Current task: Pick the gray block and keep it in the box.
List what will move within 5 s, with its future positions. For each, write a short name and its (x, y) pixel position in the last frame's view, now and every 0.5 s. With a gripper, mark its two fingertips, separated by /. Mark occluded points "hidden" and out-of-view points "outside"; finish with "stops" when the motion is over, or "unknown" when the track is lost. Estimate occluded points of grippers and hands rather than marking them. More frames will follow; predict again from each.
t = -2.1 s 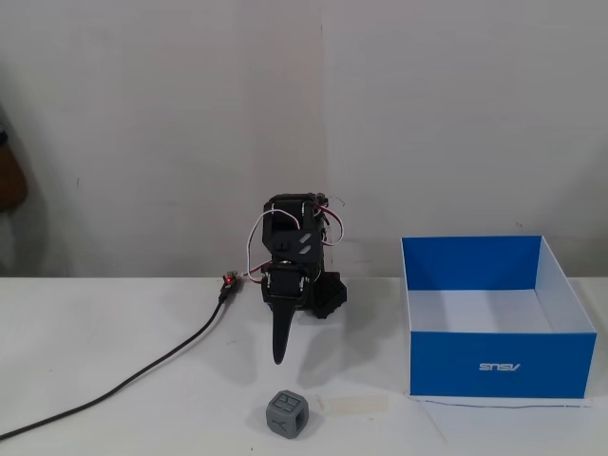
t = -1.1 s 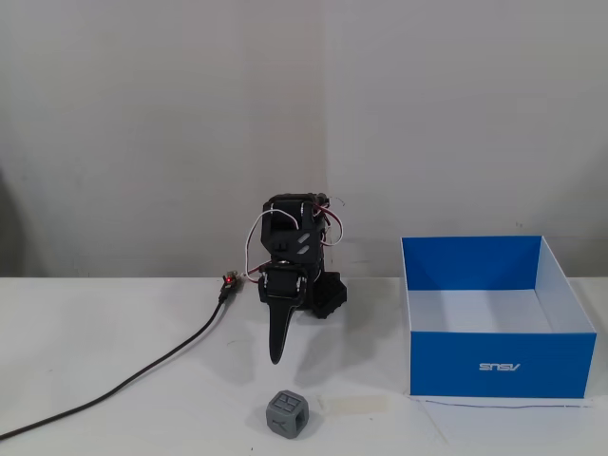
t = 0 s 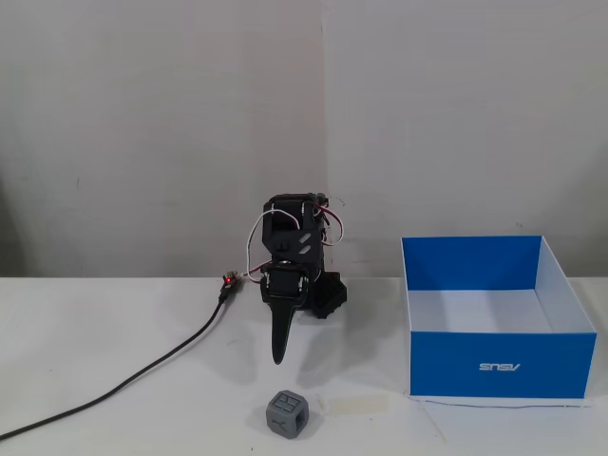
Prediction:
gripper: (281, 363)/(281, 363) (280, 362)/(280, 362) (276, 348)/(276, 348) (273, 344)/(273, 344) (273, 342)/(273, 342) (275, 349)/(275, 349) (291, 364)/(281, 368) (297, 381)/(277, 392) (297, 397)/(274, 412) (298, 408)/(274, 425) (292, 415)/(273, 429)

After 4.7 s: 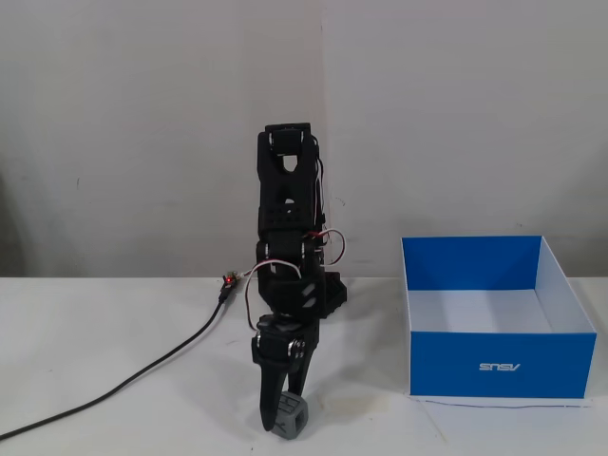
gray block: (287, 415) (289, 411) (287, 406) (364, 332) (449, 264) (491, 271) (502, 339) stops
gripper: (295, 412)/(273, 428) (292, 415)/(278, 425) (290, 410)/(276, 420) (342, 354)/(336, 359) (443, 284)/(455, 283) (481, 286)/(501, 285) (478, 287)/(506, 286) (419, 295)/(419, 295) (303, 325)/(303, 325) (273, 345)/(273, 345) (274, 354)/(274, 354)

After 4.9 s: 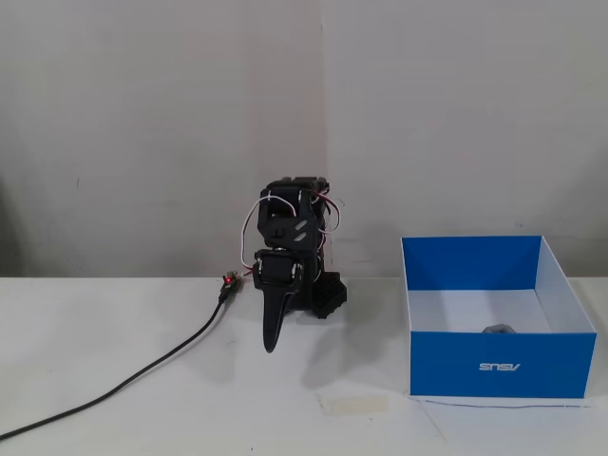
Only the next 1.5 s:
gripper: (274, 351)/(274, 351) (277, 362)/(277, 362) (268, 362)/(268, 362) (268, 362)/(268, 362)

